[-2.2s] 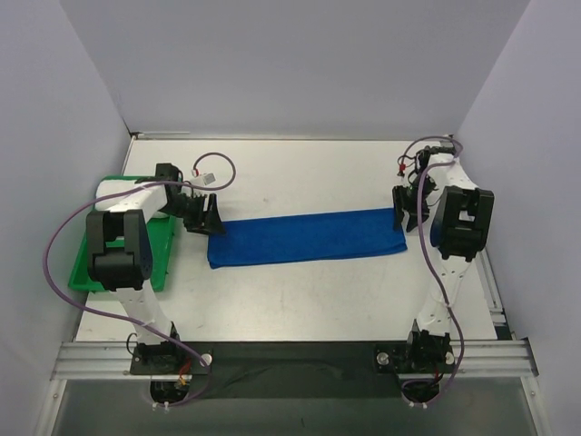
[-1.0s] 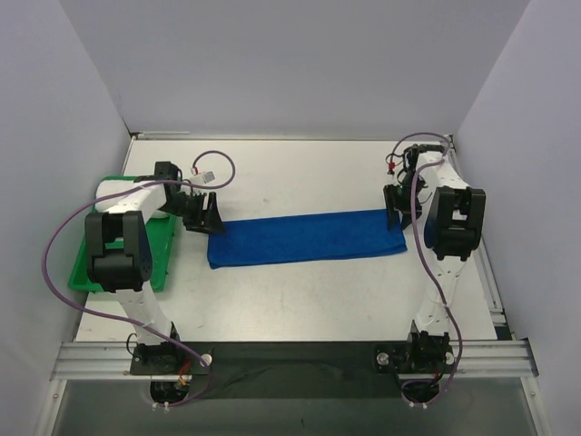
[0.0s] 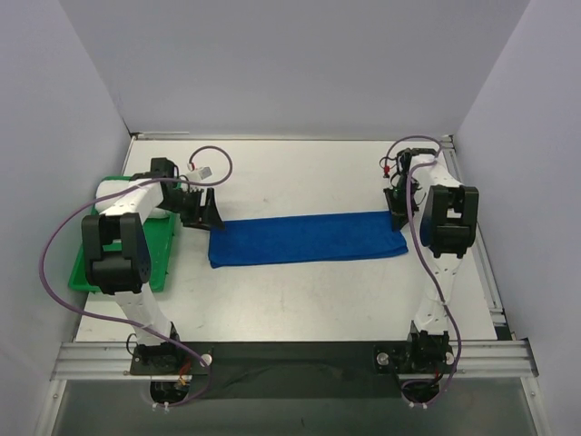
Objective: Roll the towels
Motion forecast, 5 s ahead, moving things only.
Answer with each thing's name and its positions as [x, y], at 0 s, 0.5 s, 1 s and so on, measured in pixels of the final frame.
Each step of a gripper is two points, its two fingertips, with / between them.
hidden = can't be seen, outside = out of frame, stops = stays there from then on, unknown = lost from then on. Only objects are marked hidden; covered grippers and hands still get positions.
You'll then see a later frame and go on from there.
blue towel: [308, 239] [319, 236] [310, 237] [302, 238] [296, 237] [296, 237] [296, 237] [296, 239] [292, 243] [295, 246] [291, 237]
robot's left gripper: [211, 228]/[224, 227] [209, 226]/[223, 225] [213, 233]/[225, 232] [234, 247]/[241, 247] [234, 250]/[241, 250] [234, 250]/[242, 250] [237, 244]/[244, 245] [243, 250]/[247, 251] [244, 201]/[254, 204] [249, 223]/[256, 225] [263, 212]/[268, 214]
robot's right gripper: [394, 231]/[397, 230] [409, 218]/[411, 218] [372, 221]/[375, 221] [336, 225]/[338, 226] [313, 223]/[315, 223] [302, 226]/[312, 226] [319, 204]/[325, 204] [341, 227]/[342, 227] [324, 273]/[326, 273] [340, 255]/[343, 255] [325, 275]/[329, 275]

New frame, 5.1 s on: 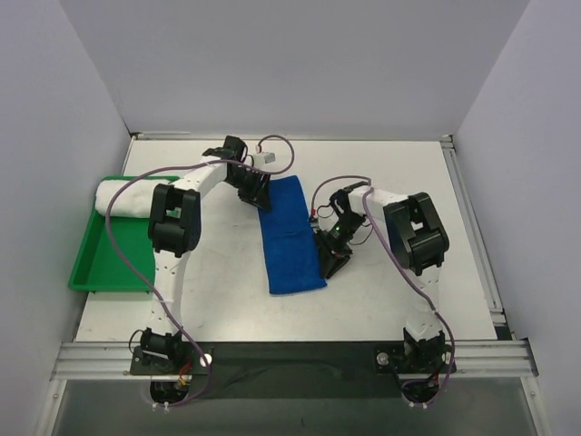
blue towel: [290, 235] [287, 231] [286, 231] [286, 233] [288, 242] [289, 244] [288, 232] [285, 225] stops
robot's left gripper: [264, 208]/[271, 209] [253, 200]/[263, 208] [277, 270]/[277, 286] [283, 282]/[282, 290] [283, 303]/[283, 303] [285, 275]/[285, 275] [284, 251]/[284, 251] [281, 248]/[281, 248] [278, 243]/[280, 247] [263, 238]/[267, 246] [251, 237]/[254, 249]
robot's right gripper: [321, 277]/[326, 277] [324, 242]/[330, 241] [302, 248]/[307, 248] [302, 251]/[307, 251] [306, 245]/[315, 245] [320, 224]/[330, 224] [320, 228]/[328, 229] [316, 234]/[320, 235] [301, 244]/[304, 246] [296, 256]/[299, 258] [295, 260]/[297, 261]

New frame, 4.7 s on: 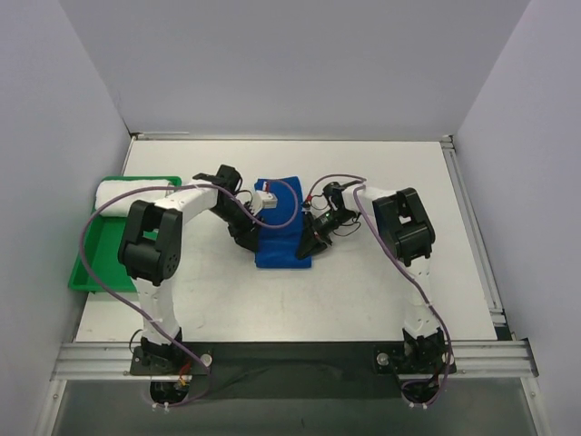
blue towel: [281, 223] [281, 225] [281, 227] [281, 229] [278, 237] [276, 245] [275, 247] [273, 246] [273, 248] [277, 251] [280, 253]
robot's left gripper: [254, 241]/[258, 250] [273, 246]/[273, 269] [277, 259]/[276, 275] [280, 267]/[279, 270] [280, 274]/[280, 277] [277, 282]/[277, 283] [274, 285]/[274, 285] [273, 285]/[273, 285] [260, 262]/[262, 262] [227, 209]/[230, 211] [215, 224]/[220, 236]
robot's right gripper: [296, 256]/[298, 258] [293, 262]/[296, 264] [293, 262]/[296, 263] [314, 231]/[320, 235] [359, 204]/[376, 195] [325, 268]/[330, 250] [288, 285]/[289, 270] [283, 287]/[284, 282] [279, 287]/[279, 283] [284, 291]/[284, 288] [281, 288]/[282, 288]

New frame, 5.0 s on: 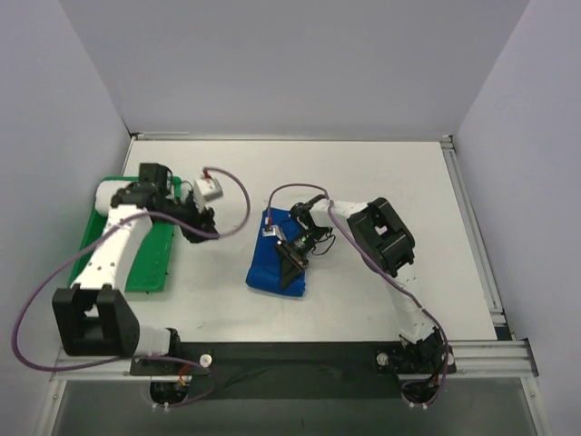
robot's left gripper: [215, 224]/[220, 236] [265, 270]/[262, 288] [276, 281]/[274, 285] [277, 283]/[277, 284] [277, 274]/[277, 275] [278, 272]/[278, 272] [279, 269]/[280, 269] [279, 269]/[280, 269] [270, 269]/[273, 268] [232, 216]/[238, 215] [216, 207]/[225, 218]
robot's right gripper: [281, 288]/[282, 288] [280, 287]/[281, 288] [281, 285]/[282, 286] [297, 251]/[303, 251] [337, 220]/[346, 215] [326, 267]/[332, 251] [293, 286]/[296, 261] [288, 278]/[289, 265] [282, 276]/[283, 271] [277, 279]/[277, 275] [275, 280]/[276, 279]

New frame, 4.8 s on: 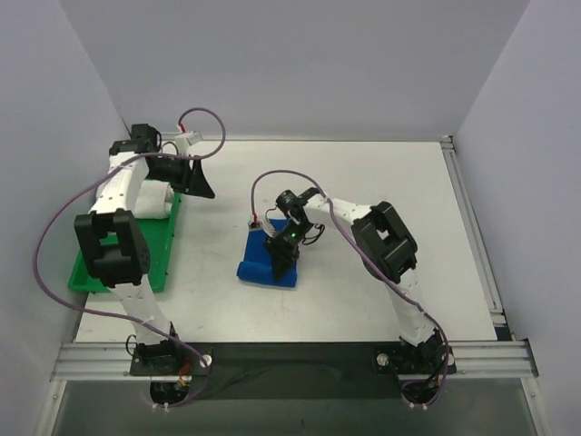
blue towel: [271, 253] [278, 257] [277, 259] [282, 256] [288, 258] [288, 262] [272, 267] [270, 269] [268, 266] [266, 265] [265, 271]
robot's left gripper: [208, 193]/[216, 194] [246, 257]/[247, 276] [268, 266]/[264, 285] [274, 278]/[272, 283] [289, 280]/[288, 284] [287, 277]/[288, 279] [269, 283]/[271, 283] [266, 281]/[268, 281] [266, 281]/[268, 280] [248, 250]/[252, 251] [182, 171]/[192, 181]
robot's right gripper: [275, 280]/[276, 277] [275, 281]/[277, 282] [276, 282]/[278, 283] [279, 278]/[284, 279] [300, 223]/[309, 220] [346, 206]/[356, 198] [316, 264]/[320, 247] [284, 293]/[281, 273] [278, 284]/[277, 281] [274, 280]/[274, 276] [273, 283]/[273, 281]

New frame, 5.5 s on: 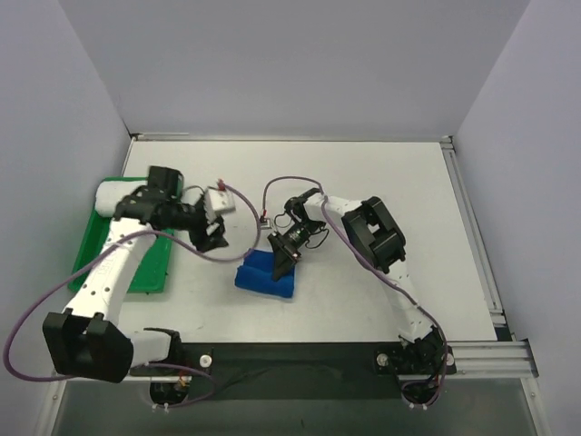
robot's left gripper: [223, 220]/[228, 242] [263, 274]/[257, 295] [269, 274]/[268, 281] [272, 274]/[271, 281] [275, 274]/[275, 278] [275, 274]/[276, 276] [271, 278]/[273, 278] [271, 279]/[272, 279] [266, 276]/[270, 275] [238, 208]/[242, 213] [204, 189]/[205, 188]
robot's right gripper: [274, 280]/[275, 280] [275, 277]/[276, 278] [278, 275]/[279, 276] [283, 255]/[289, 254] [328, 221]/[339, 212] [353, 234]/[372, 206] [316, 278]/[321, 242] [283, 289]/[280, 259] [278, 280]/[277, 276] [275, 278]/[274, 270] [275, 274]/[275, 268]

